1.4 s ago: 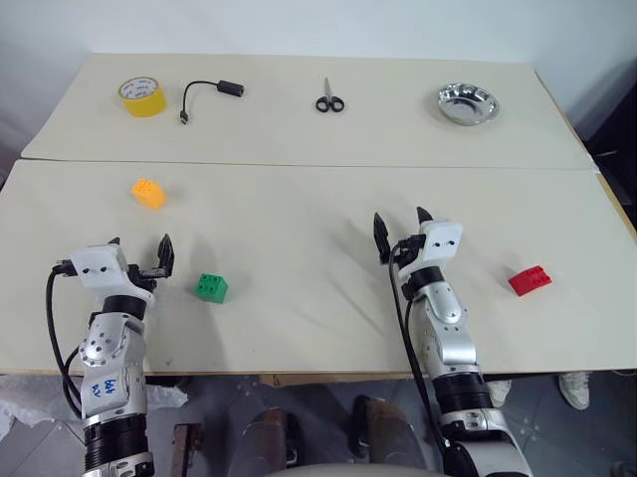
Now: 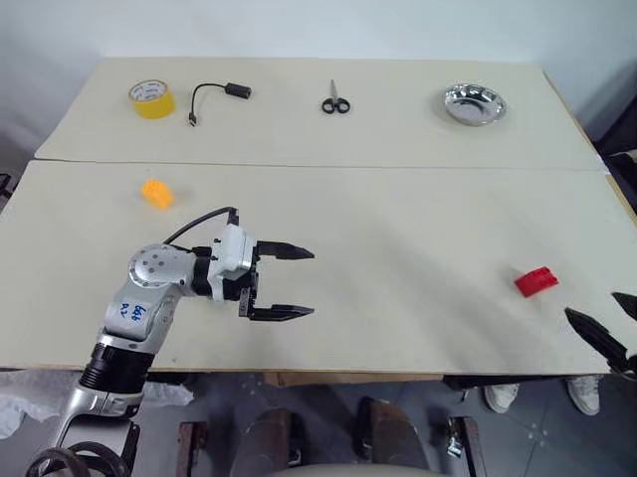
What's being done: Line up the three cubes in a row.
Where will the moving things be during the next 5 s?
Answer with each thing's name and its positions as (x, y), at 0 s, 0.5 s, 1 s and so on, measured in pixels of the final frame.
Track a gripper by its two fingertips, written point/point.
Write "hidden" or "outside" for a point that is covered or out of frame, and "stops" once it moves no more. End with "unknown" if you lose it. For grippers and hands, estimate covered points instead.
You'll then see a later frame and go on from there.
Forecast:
red toy brick: (535, 281) (530, 277) (518, 269) (415, 270) (399, 282) (401, 288) (400, 289) (401, 290) (404, 290) stops
green toy brick: hidden hidden hidden (223, 286) (223, 286) (220, 285) (217, 286) (220, 285) (223, 283) (230, 280) (274, 265)
orange toy brick: (157, 194) (159, 192) (158, 192) (161, 189) (163, 188) (159, 190) (156, 191) (160, 190) (165, 189) stops
left gripper: (315, 256)/(315, 310) (309, 256)/(309, 310) (302, 257)/(303, 312) (288, 270)/(292, 323) (275, 271)/(282, 325) (264, 261)/(273, 312) (217, 252)/(238, 298) (166, 285)/(193, 320) (183, 285)/(219, 306) (218, 277)/(247, 287) (269, 258)/(281, 276)
right gripper: (565, 308)/(611, 293) (532, 291)/(567, 275) (502, 281)/(525, 264) (406, 284)/(414, 258) (393, 297)/(398, 268) (398, 305)/(401, 273) (414, 309)/(409, 260) (418, 301)/(421, 246) (422, 305)/(429, 251) (423, 314)/(430, 260) (437, 324)/(448, 270)

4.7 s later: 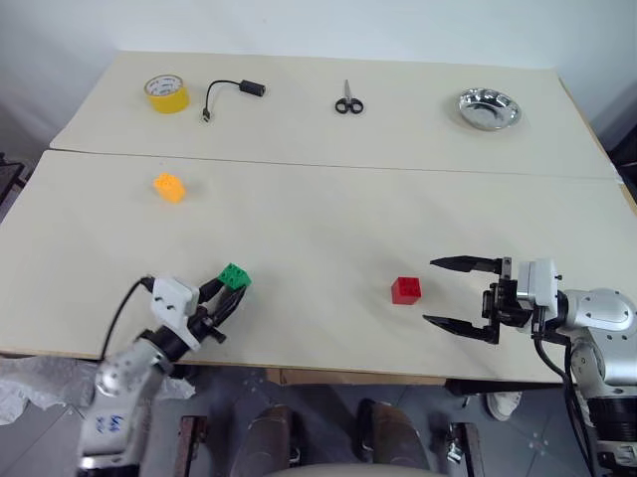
green toy brick: (234, 278) (302, 255) (337, 289) (336, 292) (336, 290) (337, 290) (339, 291) (333, 292) stops
orange toy brick: (169, 187) (169, 188) (169, 187) (166, 188) (162, 190) (164, 189) (166, 187) (156, 190) (175, 188) (233, 254) (276, 285)
left gripper: (225, 277)/(246, 285) (298, 244)/(305, 269) (337, 278)/(338, 300) (317, 249)/(320, 285) (257, 218)/(270, 264) (113, 258)/(157, 273) (109, 227)/(152, 231) (149, 183)/(180, 187) (166, 188)/(187, 193) (230, 245)/(237, 266) (275, 273)/(276, 297)
right gripper: (422, 316)/(429, 262) (447, 329)/(461, 275) (453, 337)/(471, 285) (442, 326)/(459, 274) (419, 310)/(434, 257) (382, 287)/(397, 235) (383, 284)/(399, 232) (382, 286)/(401, 237) (382, 289)/(404, 241) (408, 304)/(427, 254) (424, 338)/(433, 284)

